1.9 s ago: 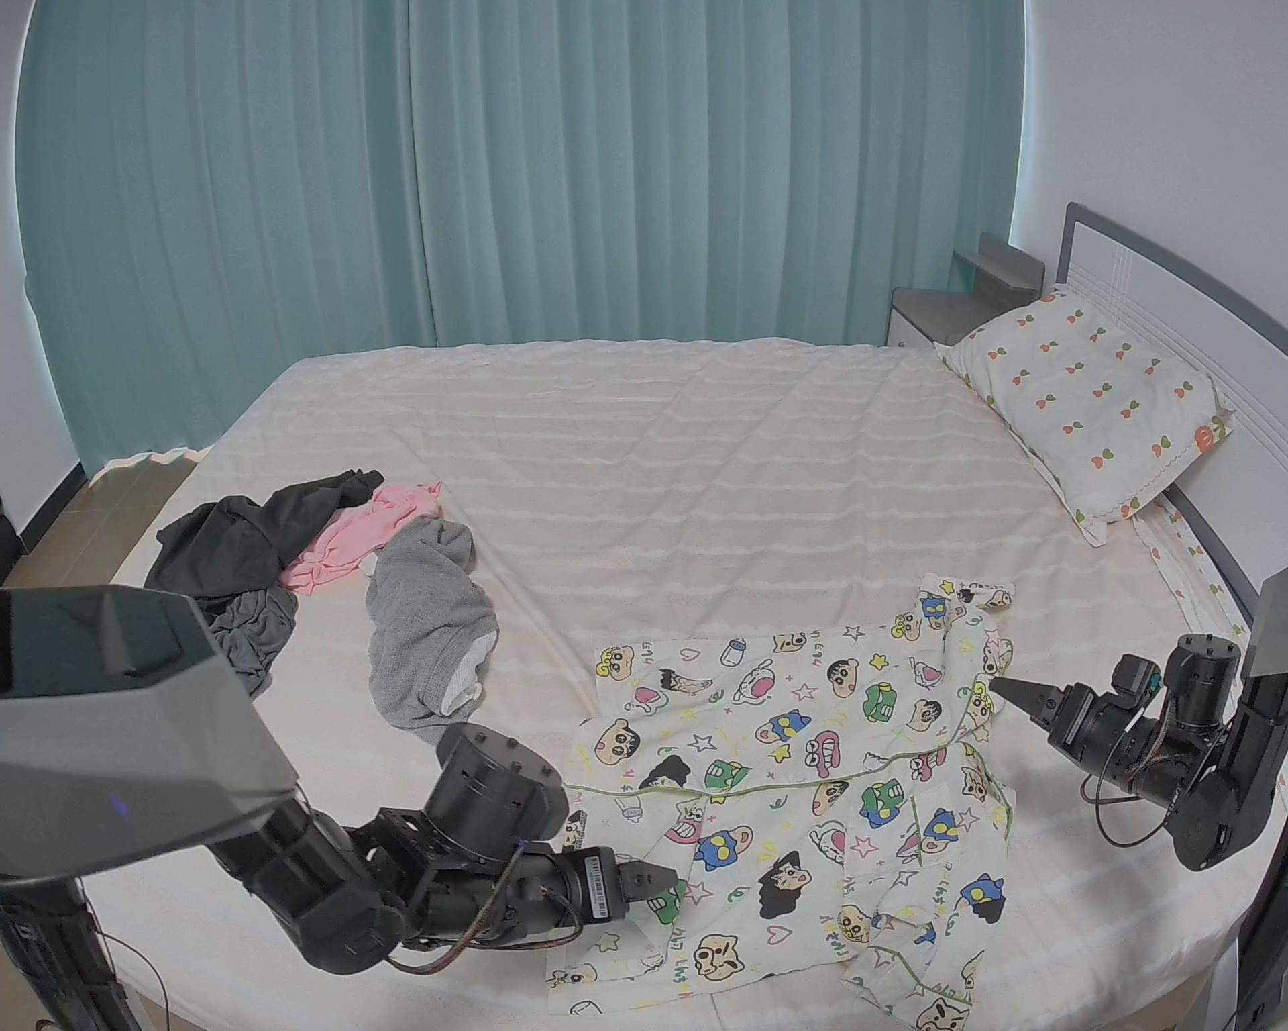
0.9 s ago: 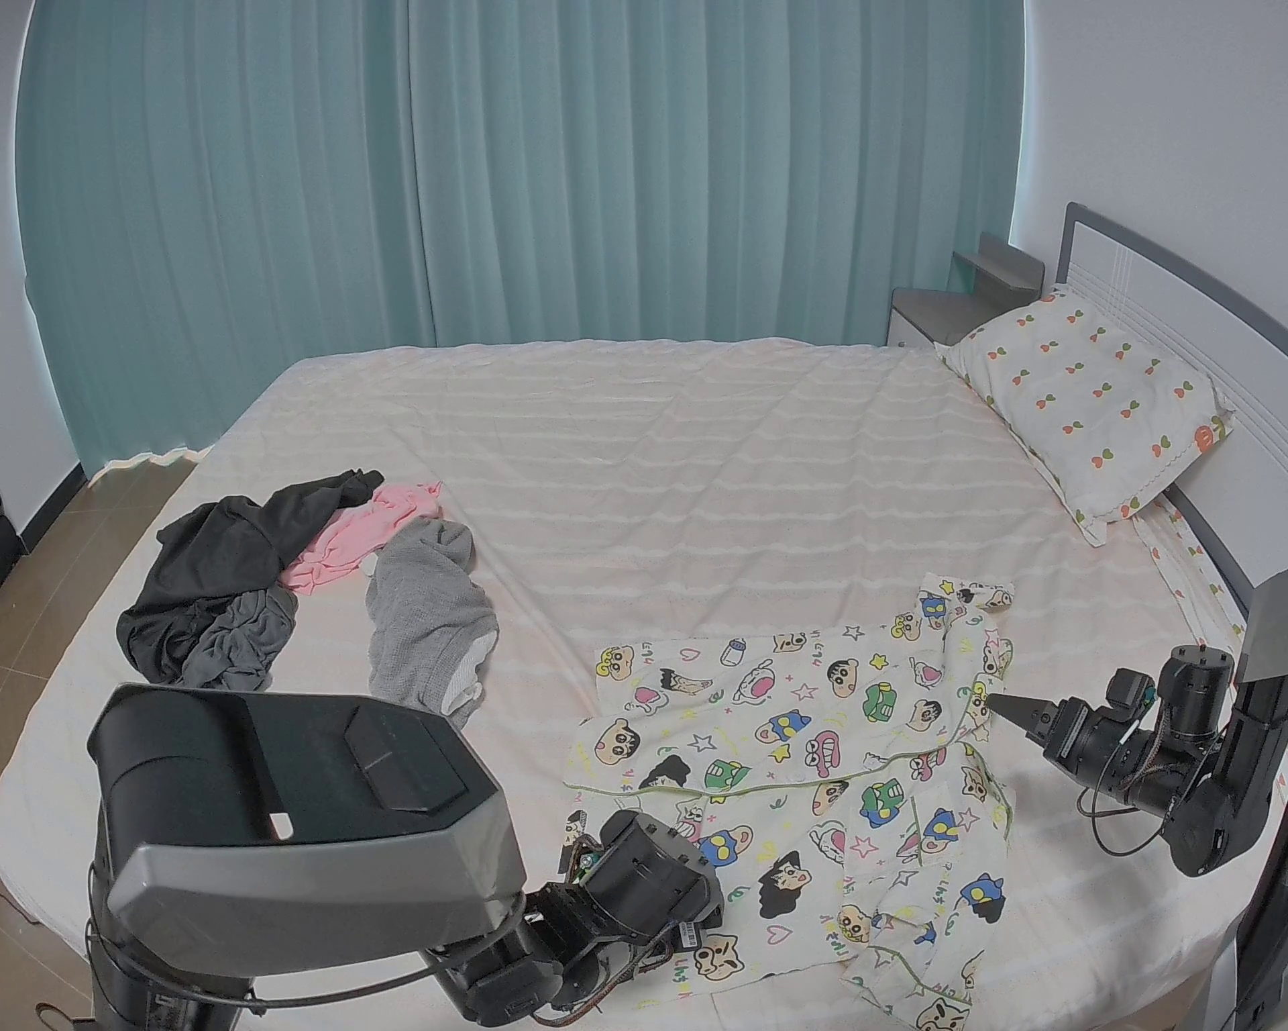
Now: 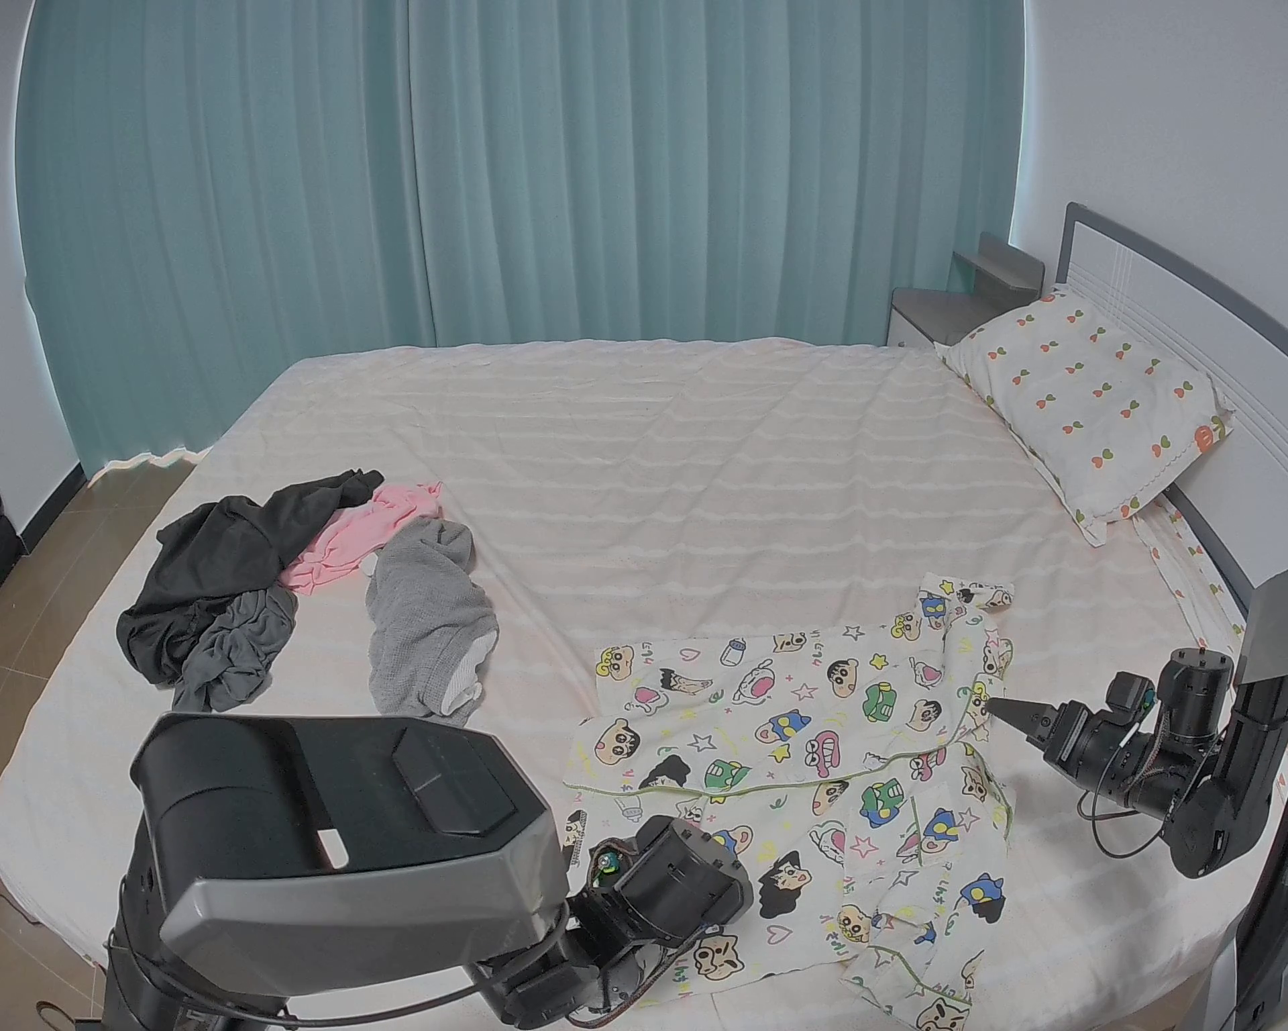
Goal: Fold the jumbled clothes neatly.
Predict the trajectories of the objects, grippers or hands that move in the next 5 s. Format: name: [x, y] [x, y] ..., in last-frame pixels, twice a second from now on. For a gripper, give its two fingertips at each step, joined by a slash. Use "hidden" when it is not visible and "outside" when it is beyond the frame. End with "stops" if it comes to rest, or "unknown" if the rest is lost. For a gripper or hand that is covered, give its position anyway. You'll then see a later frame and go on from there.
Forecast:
white cartoon-print pajama shirt: [809, 799] [809, 799] [807, 799] [803, 801] [801, 801] [797, 788] [787, 756] [784, 748] stops
robot's left gripper: [617, 901]/[718, 877] [637, 883]/[641, 881] [588, 810]/[593, 808] [555, 802]/[559, 800] [492, 815]/[575, 777] [499, 862]/[583, 818] [513, 918]/[606, 891] [531, 902]/[631, 896] [537, 885]/[633, 904] [546, 883]/[641, 903] [589, 895]/[604, 898]
robot's right gripper: [991, 704]/[1030, 736] [988, 708]/[1028, 740] [986, 714]/[1026, 746] [986, 718]/[1026, 750] [987, 721]/[1027, 753] stops

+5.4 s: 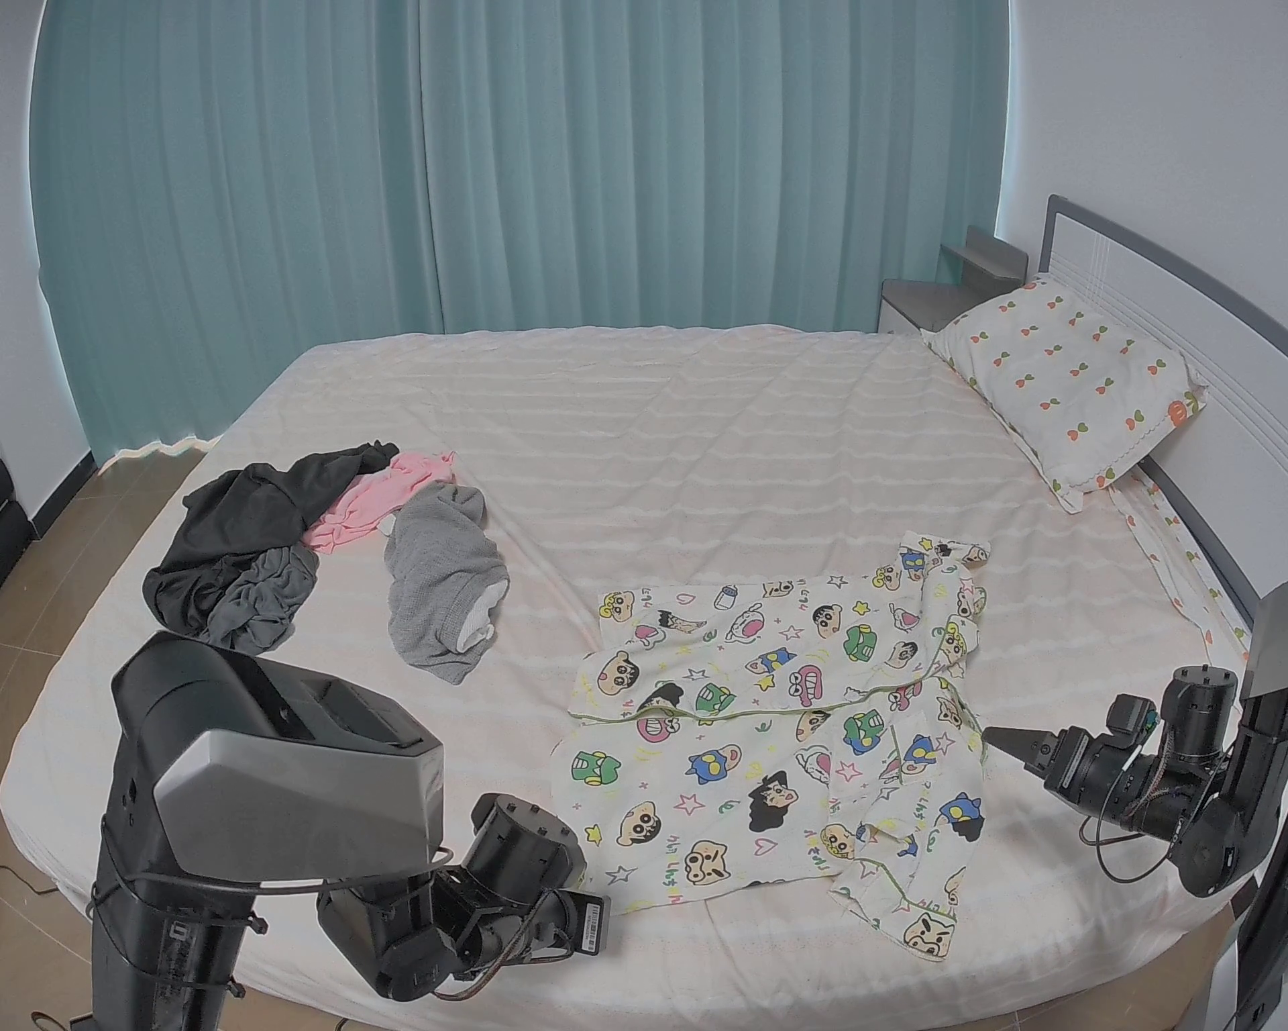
white cartoon-print pajama shirt: [783, 743] [779, 743] [777, 743] [777, 743] [777, 743] [777, 743] [770, 741] [753, 737] [736, 732] [721, 726] [718, 725]
robot's left gripper: [580, 897]/[584, 898] [510, 900]/[514, 901] [449, 877]/[453, 877] [462, 790]/[535, 780] [536, 680]/[615, 653] [566, 666]/[643, 646] [594, 678]/[623, 672] [567, 657]/[570, 656] [508, 631]/[511, 629] [477, 619]/[481, 618] [439, 633]/[508, 597]
robot's right gripper: [987, 733]/[1028, 763] [987, 734]/[1028, 764] [987, 735]/[1028, 766] [987, 736]/[1028, 767] [985, 738]/[1027, 767] [984, 742]/[1027, 769] [985, 744]/[1028, 770] [986, 744]/[1028, 770] [986, 744]/[1028, 770] [985, 745]/[1028, 771] [976, 701]/[1017, 732]

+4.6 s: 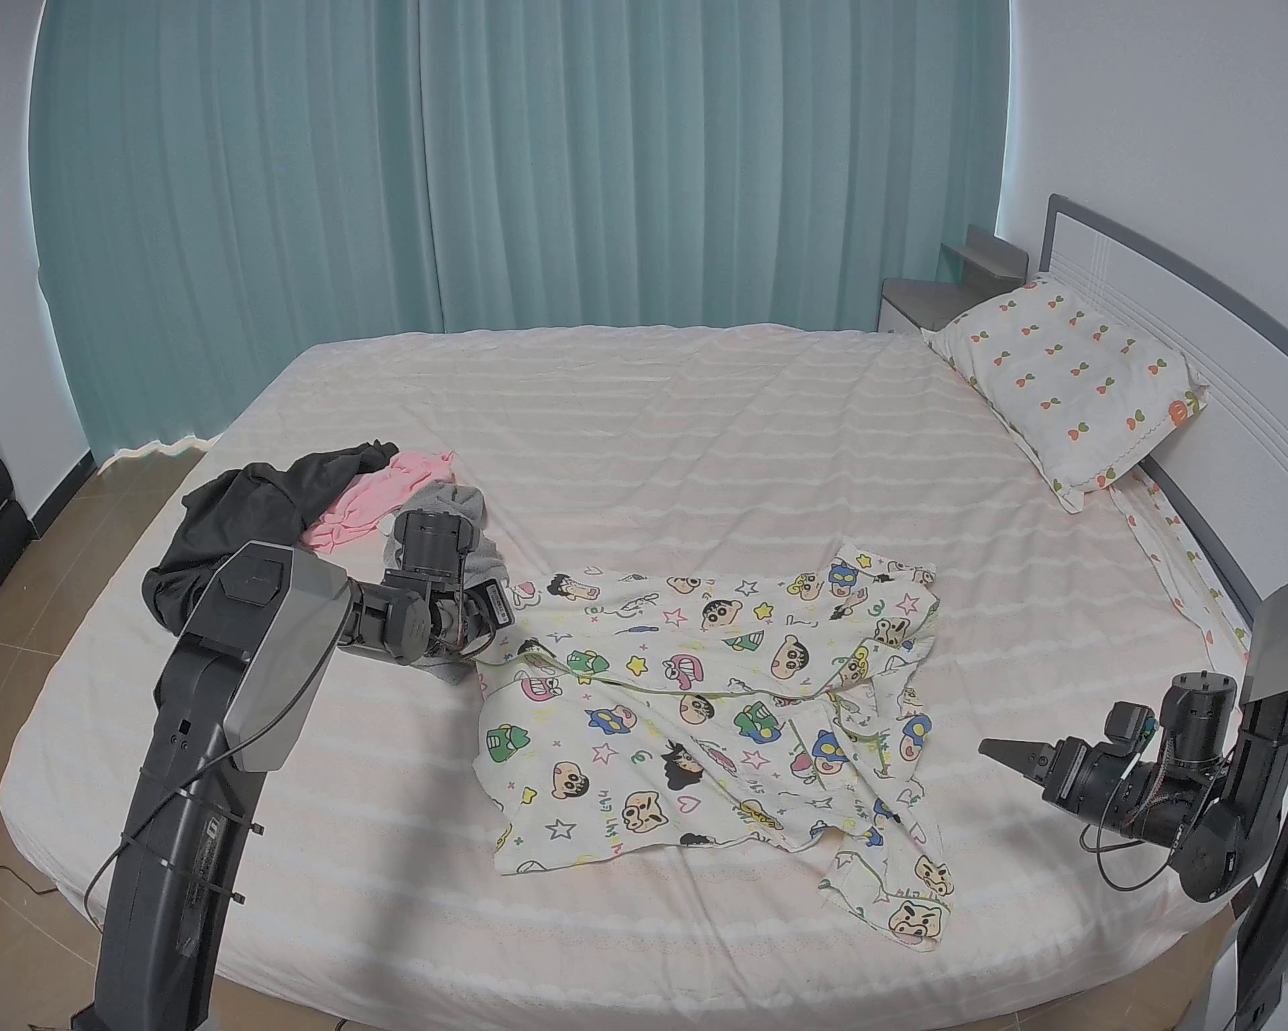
robot's left gripper: [474, 619]/[489, 613] [436, 636]/[504, 596] [437, 698]/[504, 639] [444, 741]/[499, 669] [445, 780]/[498, 714] [448, 796]/[500, 732] stops
robot's right gripper: [984, 745]/[1027, 772] [969, 690]/[1011, 722] [925, 654]/[971, 693] [880, 672]/[931, 709] [869, 629]/[918, 663] [849, 692]/[905, 717] [822, 745]/[880, 761] [817, 758]/[879, 767] [852, 699]/[914, 714] [895, 716]/[951, 739] [902, 732]/[957, 756]

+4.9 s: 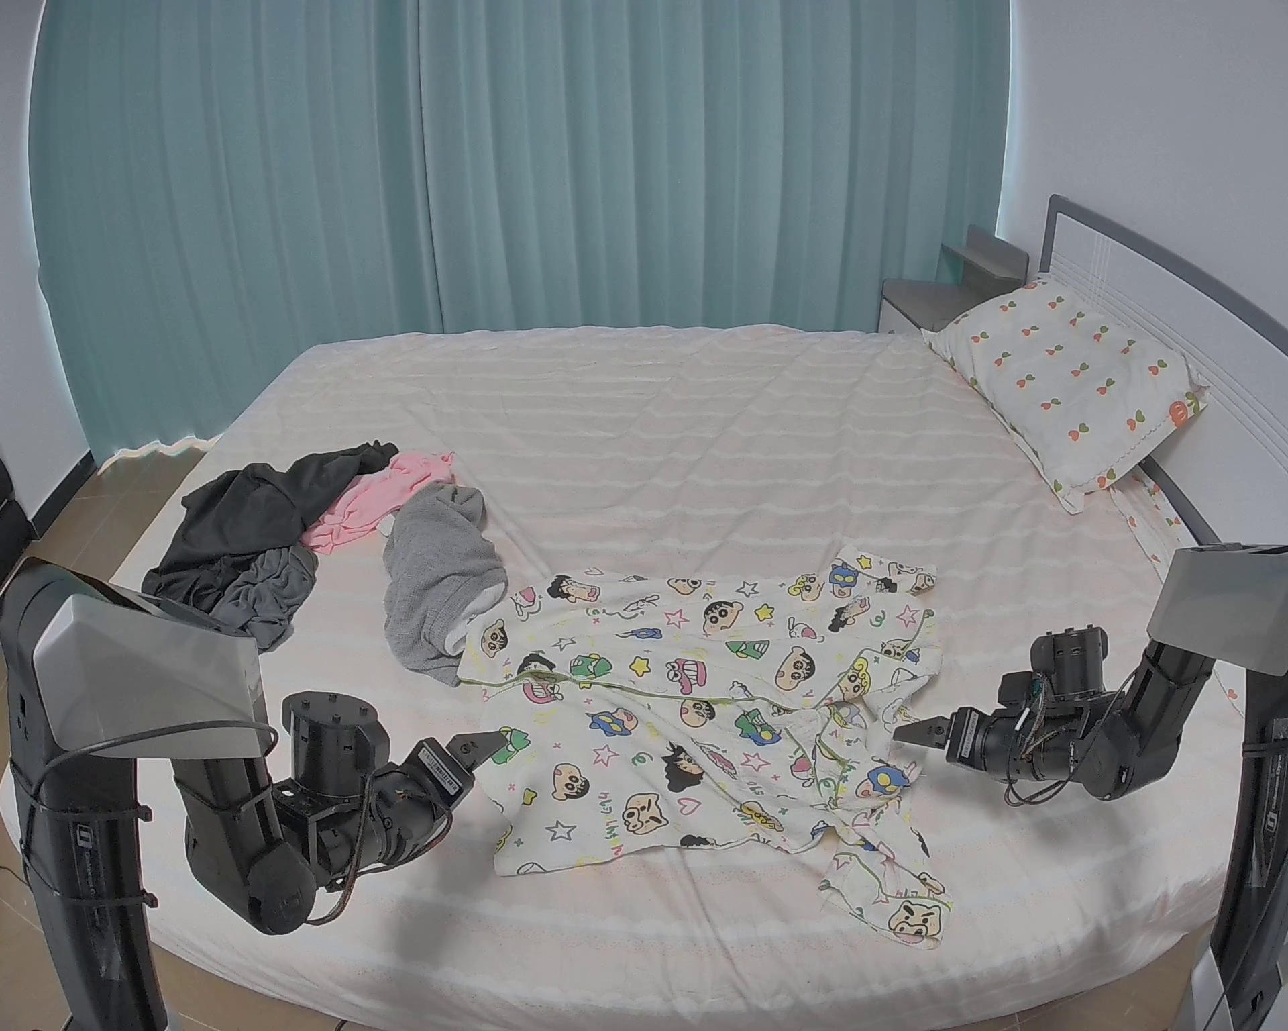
white cartoon-print pajama shirt: [721, 725] [721, 725] [721, 725] [721, 725] [732, 725] [751, 721] [761, 719] stops
robot's left gripper: [448, 804]/[501, 742] [448, 804]/[501, 742] [447, 805]/[500, 743] [447, 806]/[500, 744] [447, 805]/[500, 744] [448, 806]/[501, 745] [458, 821]/[522, 771] [470, 829]/[537, 781] [477, 824]/[547, 781] [483, 835]/[569, 816] [500, 841]/[590, 839]
robot's right gripper: [901, 732]/[956, 756] [897, 735]/[953, 759] [874, 723]/[928, 745] [904, 738]/[907, 739] [968, 693]/[971, 695] [1013, 678]/[1015, 679] [1026, 675]/[1030, 676] [1002, 658]/[1057, 679] [1002, 671]/[1054, 690] stops

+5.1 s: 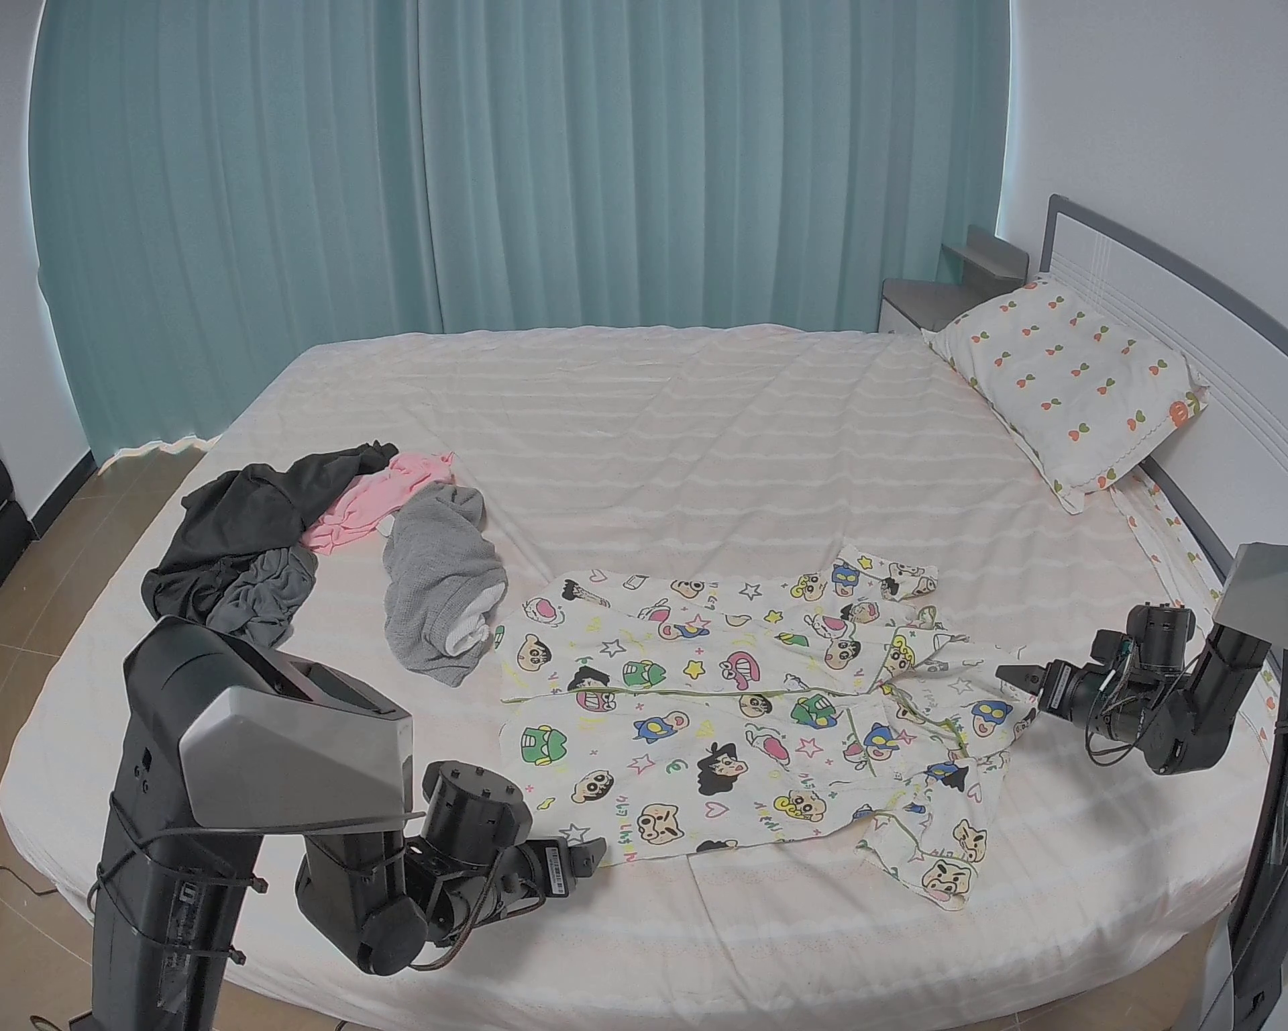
white cartoon-print pajama shirt: [765, 719] [765, 719] [765, 719] [765, 719] [765, 719] [765, 719] [765, 719] [770, 720] [769, 731] [766, 744] [766, 750]
robot's left gripper: [506, 844]/[596, 843] [545, 843]/[549, 843] [532, 828]/[536, 827] [534, 826]/[537, 825] [536, 820]/[539, 819] [536, 820]/[539, 819] [536, 820]/[539, 819] [526, 824]/[530, 823] [497, 855]/[501, 854] [477, 885]/[481, 885] [458, 919]/[463, 919]
robot's right gripper: [1001, 670]/[1051, 692] [1000, 699]/[1048, 718] [981, 800]/[1035, 802] [967, 821]/[1021, 825] [936, 854]/[998, 856] [912, 880]/[980, 873] [948, 877]/[954, 876] [999, 880]/[1003, 880] [1025, 884]/[1029, 883] [1025, 922]/[1028, 921] [1023, 946]/[1027, 945]

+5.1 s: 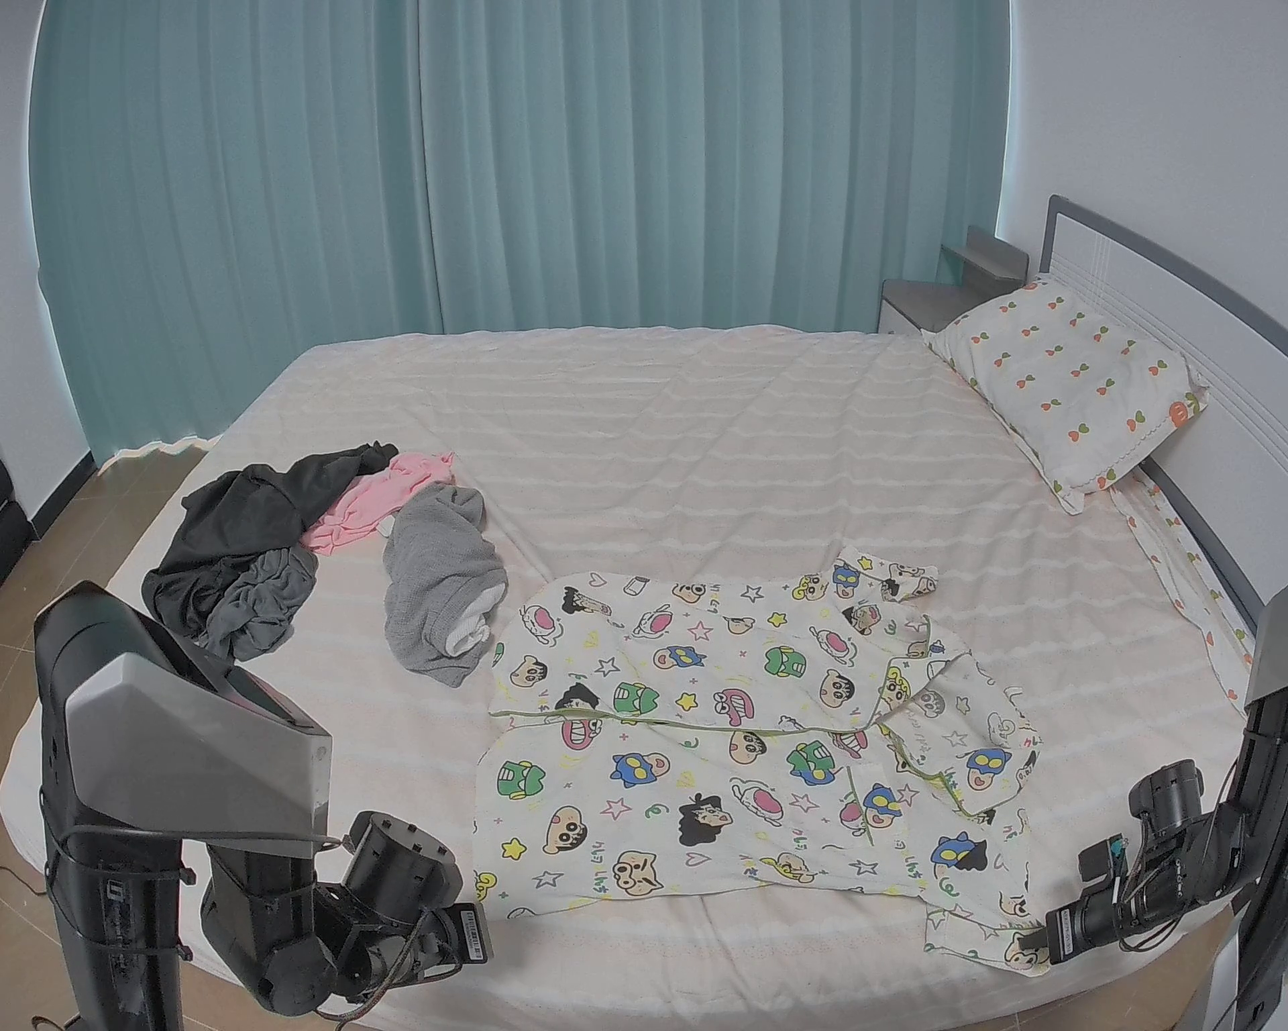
robot's left gripper: [459, 917]/[463, 917] [447, 905]/[535, 900] [463, 890]/[559, 889] [489, 888]/[560, 887] [510, 892]/[514, 892] [487, 905]/[492, 905] [473, 920]/[478, 921] [518, 896]/[522, 894] [535, 847]/[538, 846] [530, 869]/[532, 867] [529, 876]/[531, 874]
robot's right gripper: [1023, 944]/[1027, 943] [1024, 942]/[1027, 941] [1025, 926]/[1028, 924] [1025, 926]/[1028, 924] [1025, 930]/[1028, 929] [1029, 961]/[1032, 959] [1029, 966]/[1034, 964] [1020, 914]/[1082, 895] [1053, 698]/[1099, 724] [941, 661]/[991, 698] [936, 669]/[987, 705]

